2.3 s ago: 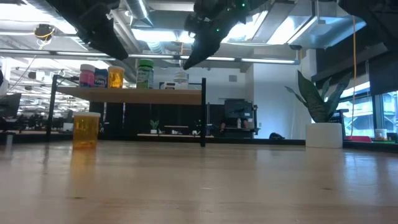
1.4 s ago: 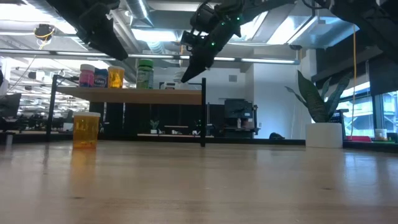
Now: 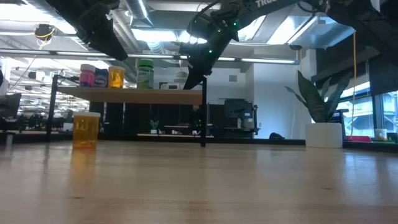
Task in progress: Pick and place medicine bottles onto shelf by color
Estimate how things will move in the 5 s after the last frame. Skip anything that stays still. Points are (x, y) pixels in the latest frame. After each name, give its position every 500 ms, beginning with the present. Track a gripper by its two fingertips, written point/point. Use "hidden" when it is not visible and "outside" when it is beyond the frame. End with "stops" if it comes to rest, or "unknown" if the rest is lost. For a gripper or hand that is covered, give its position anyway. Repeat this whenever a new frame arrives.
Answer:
white bottle with pink and black label: (174, 87) (173, 75) (170, 65) (164, 60) (188, 71) (215, 82) (252, 114) (298, 131) (296, 132) (297, 136) (316, 144)
robot's left gripper: (125, 58)/(129, 57) (125, 58)/(129, 57) (131, 53)/(132, 53) (150, 35)/(150, 38) (150, 36)/(150, 39) (149, 35)/(148, 38) (146, 28)/(140, 29) stops
robot's right gripper: (185, 92)/(186, 91) (187, 77)/(187, 77) (179, 67)/(179, 67) (173, 61)/(173, 61) (198, 73)/(199, 73) (223, 77)/(225, 79) (261, 105)/(262, 106) (307, 121)/(306, 123) (305, 123)/(304, 124) stops

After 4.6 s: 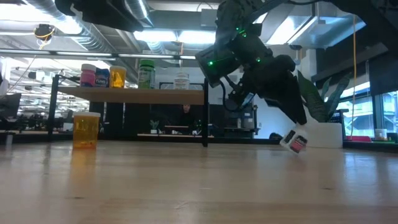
white bottle with pink and black label: (298, 136) (321, 146) (317, 146) (314, 145) (311, 145) (311, 145) (311, 145) (311, 145) (310, 145) (309, 145) (296, 145)
robot's left gripper: (145, 28)/(138, 29) (144, 29)/(137, 30) (147, 29)/(142, 27) (176, 38)/(175, 37) (216, 58)/(220, 56) (238, 80)/(246, 80) (245, 93)/(255, 95) (249, 90)/(257, 91) stops
robot's right gripper: (304, 124)/(302, 126) (303, 123)/(301, 126) (273, 97)/(272, 98) (260, 42)/(259, 48) outside/(267, 8) outside (297, 1)/(284, 13) (337, 95)/(326, 97) (336, 137)/(331, 131) (331, 143)/(326, 138) (316, 141)/(312, 137)

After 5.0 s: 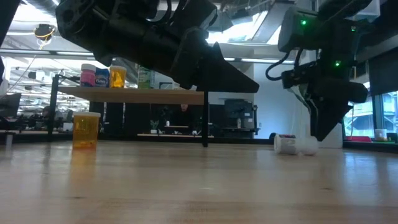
white bottle with pink and black label: (296, 145) (297, 145) (288, 145) (290, 147) (305, 149) (327, 151) (356, 155) (385, 159) hidden hidden (394, 160)
robot's left gripper: (250, 88)/(258, 89) (249, 89)/(257, 90) (246, 94)/(255, 96) (246, 96)/(256, 94) (262, 84)/(272, 82) (271, 69)/(287, 58) (265, 63)/(286, 51) (262, 58)/(287, 42) (262, 56)/(288, 39) (262, 57)/(287, 40) (264, 51)/(289, 33)
robot's right gripper: (316, 141)/(312, 137) (322, 146)/(319, 142) (299, 150)/(298, 148) (284, 141)/(284, 141) (298, 107)/(293, 107) (320, 21)/(310, 34) (372, 66)/(343, 78) outside/(372, 110) outside/(383, 130) outside outside

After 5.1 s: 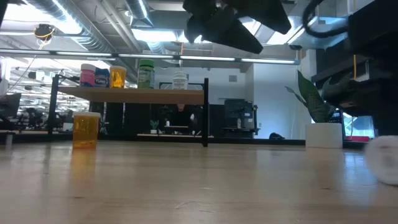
white bottle with pink and black label: (394, 160) (384, 137) (391, 116) (396, 100) hidden hidden hidden hidden hidden hidden hidden
robot's left gripper: (264, 49)/(290, 31) (259, 48)/(281, 30) (248, 51)/(267, 35) (245, 53)/(261, 40) (247, 50)/(261, 37) (247, 50)/(261, 37) (247, 50)/(261, 37) (246, 48)/(261, 33) (216, 7)/outside (132, 7)/outside (72, 38)/(68, 32)
robot's right gripper: outside/(394, 180) (352, 140)/(326, 137) (373, 98)/(356, 105) outside outside outside outside outside (354, 125)/(335, 126) (261, 66)/(255, 68) outside

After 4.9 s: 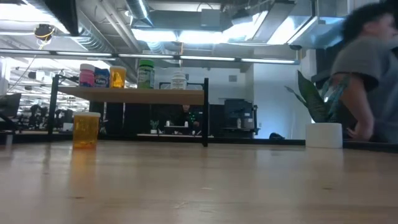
robot's left gripper: (80, 36)/(76, 31) (68, 54)/(63, 45) (87, 85)/(83, 80) (96, 95)/(94, 92) (95, 96)/(92, 90) (95, 96)/(92, 90) (94, 96)/(93, 90) (93, 110)/(90, 108) (95, 121)/(92, 121) (95, 121)/(93, 122) (90, 126)/(88, 128)

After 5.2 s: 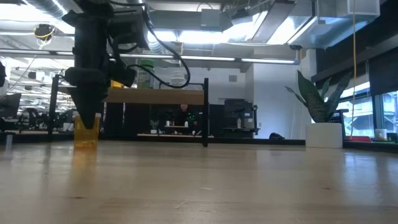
orange pill bottle with white cap: (86, 130) (86, 130) (92, 85) (98, 40) (127, 22) (142, 22) (129, 40) (113, 47) (114, 59) (115, 69) (117, 71)
robot's left gripper: (94, 127)/(92, 128) (93, 127)/(92, 127) (99, 101)/(96, 98) (103, 43)/(100, 37) (132, 17)/(129, 8) (162, 30)/(160, 24) (137, 41)/(135, 35) (119, 49)/(119, 45) (116, 63)/(117, 59) (117, 70)/(119, 67) (121, 71)/(123, 69)

